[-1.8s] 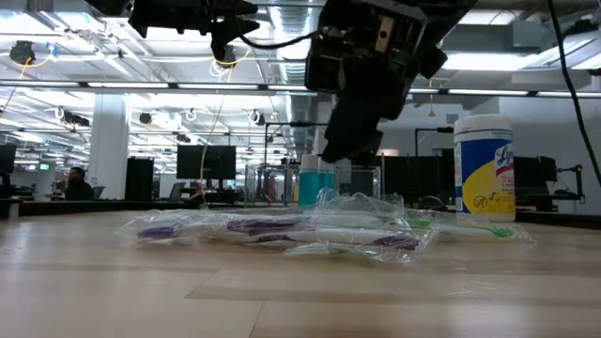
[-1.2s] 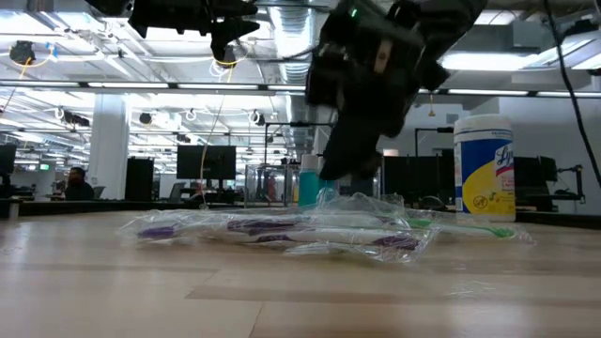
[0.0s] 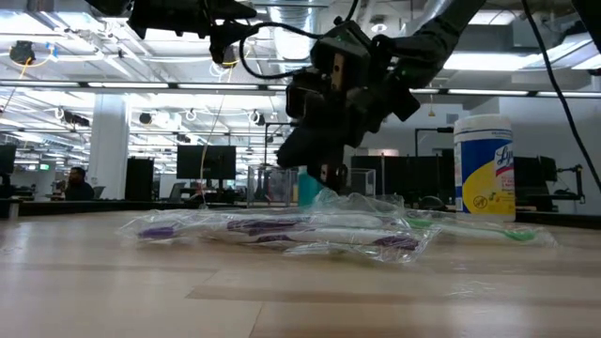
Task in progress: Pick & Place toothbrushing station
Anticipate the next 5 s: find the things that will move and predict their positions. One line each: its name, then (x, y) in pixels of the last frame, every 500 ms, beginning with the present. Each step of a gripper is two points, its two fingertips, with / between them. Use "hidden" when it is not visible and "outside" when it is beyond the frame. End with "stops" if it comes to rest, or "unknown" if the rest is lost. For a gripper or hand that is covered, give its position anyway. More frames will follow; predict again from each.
wrapped green toothbrush: (436, 225) (436, 225) (436, 225) (436, 225) (426, 218) (400, 199) (375, 181) (315, 100) (266, 25) (307, 5) (347, 7)
robot's left gripper: (258, 29)/(256, 15) (258, 30)/(256, 16) (256, 34)/(255, 20) (255, 38)/(254, 25) (256, 37)/(254, 25) (255, 39)/(253, 26) (254, 44)/(252, 31) (254, 42)/(252, 29) (256, 34)/(254, 20) (257, 24)/(256, 11) (257, 22)/(255, 9)
robot's right gripper: (281, 154)/(281, 158) (309, 108)/(308, 131) (334, 152)/(333, 177) (330, 158)/(329, 181) (332, 167)/(332, 188) (327, 194)/(328, 215) (311, 215)/(312, 217) (241, 85)/(241, 85) (225, 5)/(225, 5) outside outside

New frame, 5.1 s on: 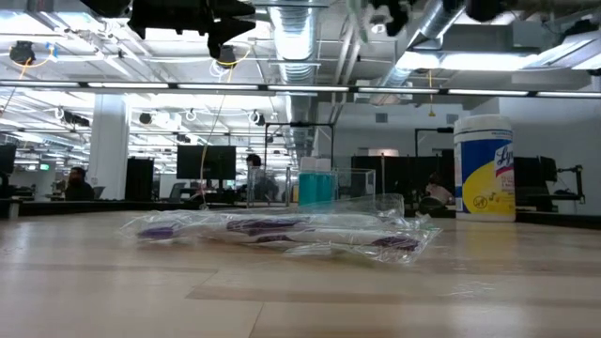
wrapped green toothbrush: (355, 8) (383, 64) (354, 108) (338, 131) (338, 141) (341, 147) (345, 155) (343, 163) (339, 170) stops
robot's left gripper: (256, 23)/(255, 10) (256, 30)/(255, 17) (263, 46)/(263, 35) (261, 49)/(260, 39) (261, 49)/(260, 39) (261, 49)/(260, 40) (261, 48)/(260, 39) (261, 48)/(260, 39) (261, 49)/(259, 39) (261, 42)/(258, 30) outside
robot's right gripper: outside (379, 29)/(379, 29) (342, 75)/(342, 75) (326, 93)/(326, 93) (324, 102)/(324, 102) (324, 102)/(324, 102) (335, 115)/(335, 115) (329, 108)/(333, 117) (326, 96)/(337, 117) outside/(369, 8) outside

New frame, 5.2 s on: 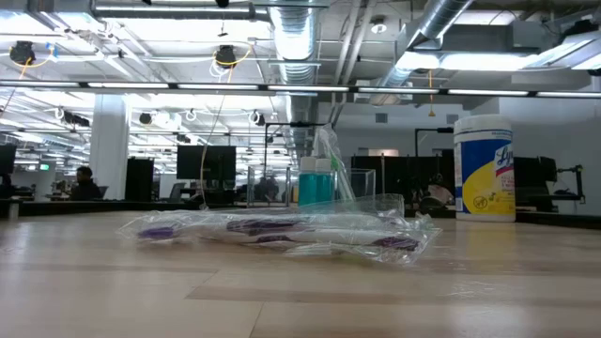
wrapped purple toothbrush: (270, 221) (270, 221) (270, 221) (270, 221) (270, 221) (270, 221) (270, 221) (267, 221) (267, 220) (263, 214) (269, 155)
robot's left gripper: outside outside (244, 19)/outside (193, 63)/(177, 37) (200, 154)/(190, 132) (188, 191)/(181, 171) (181, 195)/(173, 177) (163, 220)/(154, 209) (164, 224)/(155, 211) (150, 212)/(149, 211) (175, 143)/(175, 143)

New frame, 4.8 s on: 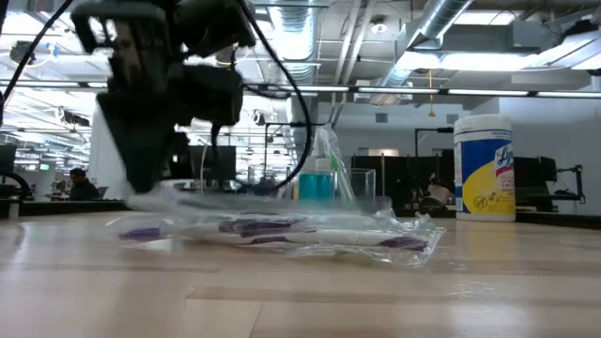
wrapped purple toothbrush: (258, 205) (285, 81) (277, 58) (266, 61) (258, 78) (244, 101) (250, 123) (263, 145) (257, 150) stops
robot's left gripper: (139, 192)/(139, 192) (235, 61)/(236, 61) outside outside (239, 12)/(239, 11) (219, 42)/(219, 42) (227, 64)/(227, 64) (248, 83)/(248, 83) (247, 92)/(256, 81) (236, 77)/(254, 56) outside

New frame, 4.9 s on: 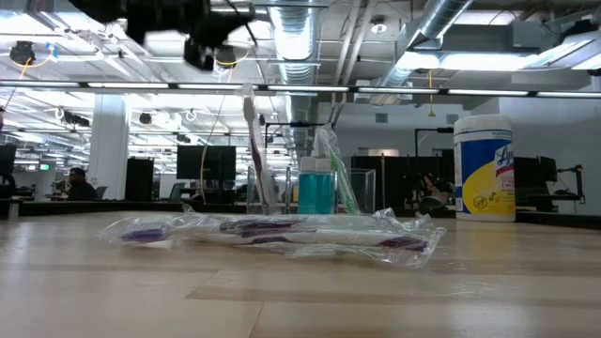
wrapped purple toothbrush: (251, 227) (251, 227) (251, 227) (251, 227) (251, 227) (252, 209) (259, 71) (281, 0) (266, 2) (252, 10) (244, 32)
robot's left gripper: (249, 21)/outside outside (252, 1)/outside (166, 106)/(155, 60) (141, 215)/(128, 194) (139, 237)/(128, 226) (106, 174)/(105, 173) outside outside outside outside

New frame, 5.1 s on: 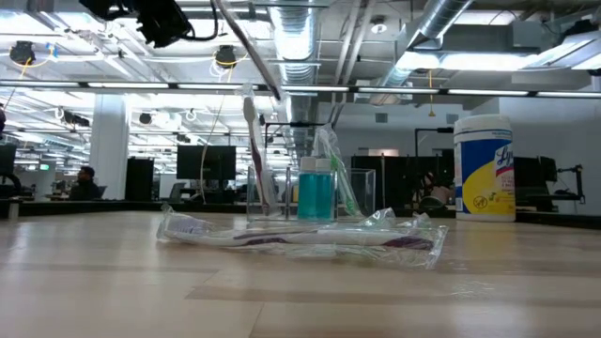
wrapped purple toothbrush: (242, 39) (241, 71) (245, 91) (248, 116) (252, 137) (254, 145) (254, 146) (254, 147) (250, 155) stops
robot's left gripper: outside (207, 14)/(207, 14) (217, 39)/(217, 39) (219, 62)/(220, 62) (226, 88)/(227, 88) (231, 98)/(232, 97) (237, 97)/(249, 87) (225, 92)/(250, 72) (210, 91)/(240, 64) (238, 57)/(249, 21) outside

